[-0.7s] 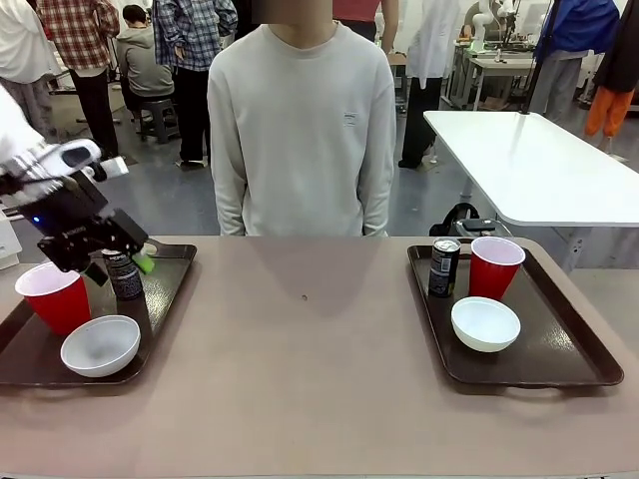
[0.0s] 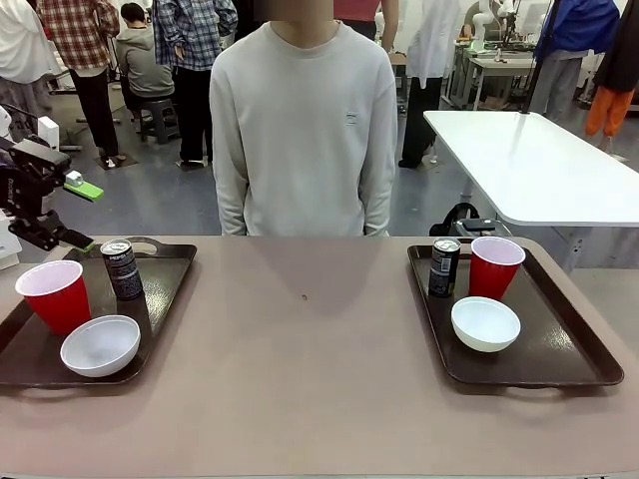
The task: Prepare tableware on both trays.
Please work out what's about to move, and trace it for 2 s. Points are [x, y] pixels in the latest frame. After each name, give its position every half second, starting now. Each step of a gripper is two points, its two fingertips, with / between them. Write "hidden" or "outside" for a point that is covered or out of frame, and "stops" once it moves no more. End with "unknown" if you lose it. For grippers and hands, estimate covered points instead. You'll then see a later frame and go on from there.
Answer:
robot's left gripper: [99, 201]/[92, 247] [54, 177]/[55, 227] [33, 190]/[36, 243] [11, 193]/[16, 248] [20, 197]/[24, 252]

